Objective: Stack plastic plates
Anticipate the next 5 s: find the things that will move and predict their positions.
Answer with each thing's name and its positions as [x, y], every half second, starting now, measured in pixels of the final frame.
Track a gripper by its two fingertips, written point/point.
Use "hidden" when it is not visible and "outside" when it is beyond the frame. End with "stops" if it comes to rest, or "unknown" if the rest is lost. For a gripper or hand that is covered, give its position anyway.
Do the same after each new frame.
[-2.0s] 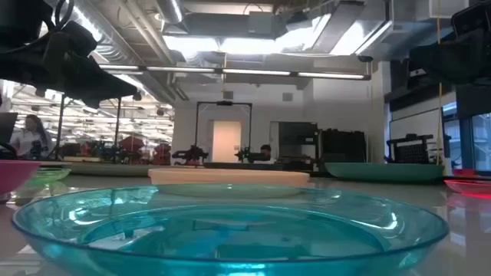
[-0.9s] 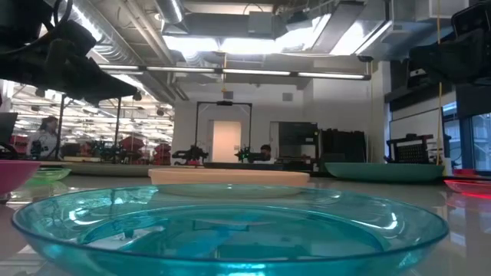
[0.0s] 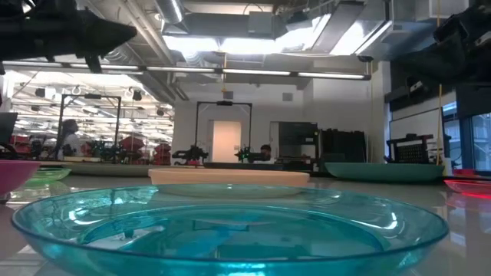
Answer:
opaque teal plate: [384, 172] [384, 172] [384, 172] [384, 172] [384, 172] [384, 172] [384, 172] [384, 171] [388, 167] [361, 163] [354, 158]
robot's left gripper: [137, 31]/[137, 30] [159, 5]/[159, 4] [217, 36]/[217, 36] [280, 63]/[280, 63] [336, 75]/[336, 75] [356, 115]/[363, 117] [363, 148]/[369, 152] [353, 158]/[359, 164] [350, 168]/[354, 176] [355, 173]/[356, 175] [365, 159]/[365, 159]
robot's right gripper: [399, 59]/[399, 60] [390, 63]/[390, 64] [385, 68]/[385, 69] [381, 68]/[380, 68] [385, 38]/[385, 38] [389, 24]/[389, 25] [384, 37]/[384, 38] stops

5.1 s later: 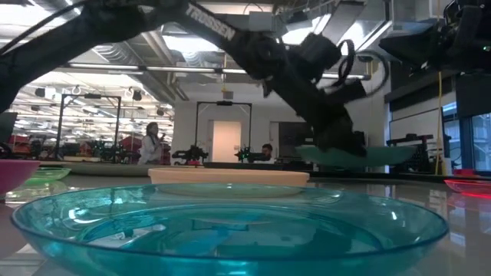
opaque teal plate: [355, 156] [310, 130] [219, 94] [149, 98] [123, 130] [119, 150] [120, 152] [120, 157] [123, 159] stops
robot's left gripper: [363, 150]/[364, 151] [318, 120]/[318, 120] [229, 86]/[229, 86] [168, 86]/[169, 86] [150, 121]/[150, 121] [146, 142]/[147, 142] [149, 141]/[149, 141] [158, 132]/[162, 131] [188, 106]/[190, 102] [214, 121]/[216, 120] [228, 122]/[229, 121]
robot's right gripper: [383, 42]/[383, 42] [385, 39]/[384, 40] [384, 40]/[384, 41] [383, 43]/[383, 44] [382, 49]/[382, 50] [381, 56]/[381, 56] stops

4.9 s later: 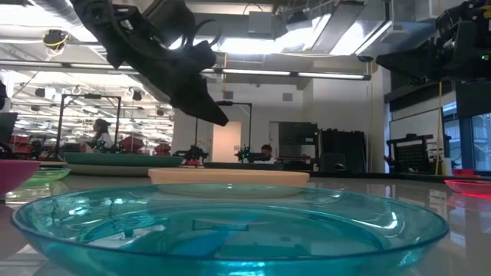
dark gray plate: [243, 166] [243, 166] [243, 166] [243, 166] [240, 164] [222, 150] [189, 123] [146, 142] [125, 149] hidden hidden
robot's left gripper: [226, 124]/[227, 122] [234, 143]/[235, 146] [243, 158]/[245, 161] [240, 165]/[241, 168] [239, 169]/[239, 170] [243, 131]/[243, 132] [198, 118]/[198, 118] [158, 141]/[158, 142] [142, 150]/[142, 151] [144, 154]/[144, 156] [171, 113]/[171, 111]

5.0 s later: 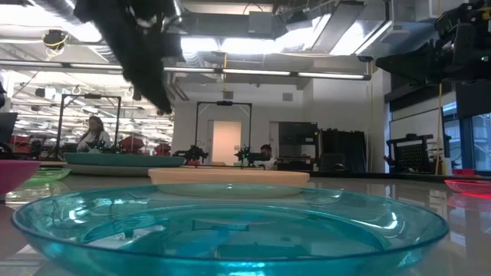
magenta plate: [12, 176] [12, 176] [12, 176] [10, 175] [7, 174] [35, 145] [66, 120] [105, 112] [134, 110] [128, 127] [126, 137]
robot's left gripper: [171, 113]/[171, 111] [136, 85]/[128, 75] [61, 126]/[41, 116] [44, 159]/[22, 155] [16, 181]/outside [20, 161]/[17, 161] [103, 99]/[102, 99] [132, 75]/[132, 75] [118, 85]/[119, 85] [113, 105]/[114, 105] [111, 114]/[113, 115]
robot's right gripper: [380, 62]/[380, 62] [380, 61]/[380, 61] [379, 67]/[379, 67] [380, 83]/[380, 83] [380, 85]/[380, 85] [380, 86]/[380, 86] [380, 88]/[380, 89] stops

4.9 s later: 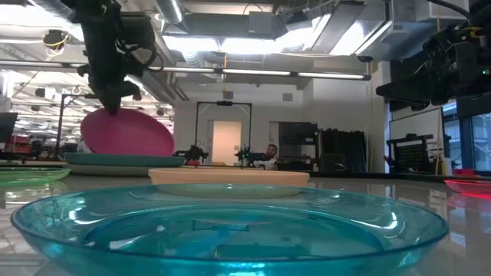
magenta plate: [127, 135] [120, 144] [114, 152] stops
peach plate: [229, 182] [229, 182] [229, 182] [229, 182] [229, 182] [225, 181] [220, 181] [209, 158] [180, 116] [142, 107] [129, 132]
robot's left gripper: [112, 114]/[113, 115] [110, 112]/[115, 116] [178, 102]/[182, 99] [194, 143]/[199, 140] [206, 157]/[211, 155] [204, 176]/[208, 176] [206, 176]/[207, 176] [206, 154]/[206, 154] [171, 93]/[171, 93] [127, 86]/[127, 86] [110, 113]/[111, 113]

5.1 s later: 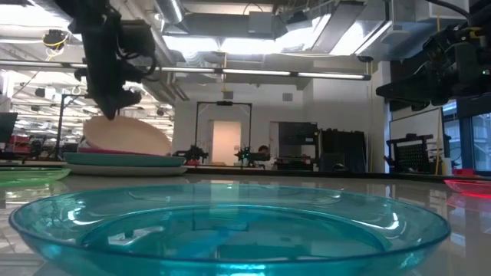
peach plate: [127, 137] [125, 153] stops
translucent green plate: [25, 177] [25, 177] [25, 177] [25, 177] [25, 177] [25, 177] [25, 177] [26, 177] [35, 176] [63, 158] [122, 110]
robot's left gripper: [110, 118]/[111, 119] [111, 123]/[114, 126] [145, 116]/[148, 116] [138, 107]/[139, 103] [104, 113]/[105, 114] [57, 148]/[55, 154] [48, 161]/[46, 167] [31, 175]/[28, 182] [20, 178]/[19, 179] [29, 154]/[29, 154] [113, 94]/[112, 94]

